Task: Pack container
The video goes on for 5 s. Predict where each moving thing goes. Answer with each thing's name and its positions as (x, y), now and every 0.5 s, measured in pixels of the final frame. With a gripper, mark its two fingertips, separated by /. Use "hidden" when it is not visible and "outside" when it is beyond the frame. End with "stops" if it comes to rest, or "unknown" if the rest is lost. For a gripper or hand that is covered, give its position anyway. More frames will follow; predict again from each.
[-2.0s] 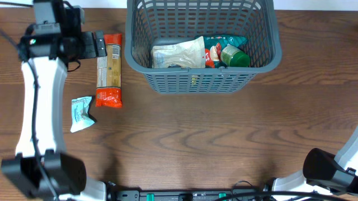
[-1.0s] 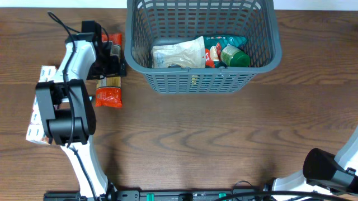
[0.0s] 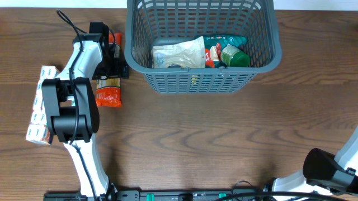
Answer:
orange spaghetti packet: (109, 70) (109, 70) (109, 70) (109, 70) (109, 70) (111, 68) (110, 64) (87, 27) (123, 14) (208, 29) (202, 55)
robot's left gripper: (101, 76)/(125, 76) (101, 74)/(125, 74) (94, 64)/(119, 64) (93, 63)/(118, 62) (99, 72)/(122, 71) (109, 73)/(118, 72) (114, 70)/(116, 70) (74, 2)/(78, 2) outside (196, 30)/(198, 34) (194, 38)/(199, 59)

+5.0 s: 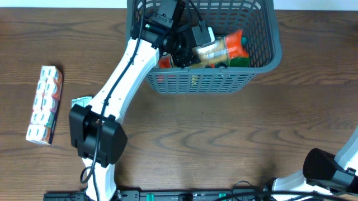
orange spaghetti packet: (202, 55) (194, 61) stops
small light teal packet: (82, 114) (82, 114) (82, 114) (82, 114) (82, 114) (82, 114) (82, 114) (83, 113) (82, 98) (73, 22) (131, 10)
cream white pouch: (178, 55) (176, 47) stops
robot's left gripper: (194, 38)/(199, 59) outside/(186, 29) (23, 50)/(66, 47) (44, 102)/(77, 94) (67, 118)/(95, 111) (59, 119)/(86, 109) (66, 119)/(92, 111) (80, 118)/(86, 116) (84, 107)/(86, 106) (63, 4)/(65, 4) outside

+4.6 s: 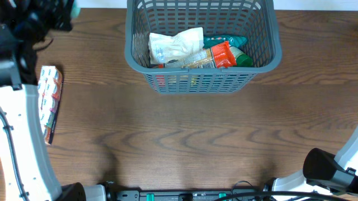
small light teal packet: (72, 7) (146, 11) (207, 20) (192, 34) (194, 37) stops
Kleenex tissue multipack: (44, 105) (44, 105) (44, 105) (44, 105) (44, 105) (44, 105) (44, 105) (45, 105) (46, 104) (48, 103) (41, 92)
robot's left gripper: outside outside (205, 17)/(208, 21) (187, 12)/(207, 32) (70, 9)/(108, 19) (11, 71)/(48, 66) (31, 110)/(62, 105) (19, 106)/(51, 103) (32, 110)/(60, 108) (42, 110)/(61, 108) (42, 100)/(48, 99)

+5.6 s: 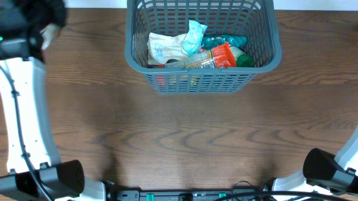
Kleenex tissue multipack: (38, 11) (127, 9) (201, 11) (212, 31) (211, 40) (209, 36) stops
robot's left gripper: outside outside (204, 8)/(207, 15) (207, 26)/(210, 32) (200, 13)/(211, 41) outside outside outside outside outside outside/(27, 11)

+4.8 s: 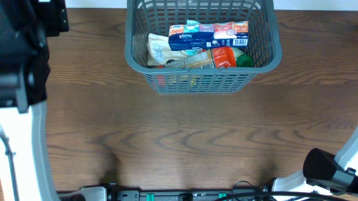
robot's left gripper: outside outside/(21, 68) (46, 120)/(73, 102) (67, 127)/(91, 111) (73, 129)/(96, 115) (76, 130)/(101, 117) (73, 127)/(104, 121) stops

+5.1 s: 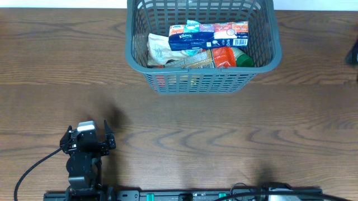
robot's right gripper: outside (338, 96)/outside (316, 99)/(356, 112) (271, 100)/(304, 103) (258, 107)/(289, 107) (251, 111)/(281, 109) (248, 112)/(278, 109) (244, 114)/(273, 110) stops

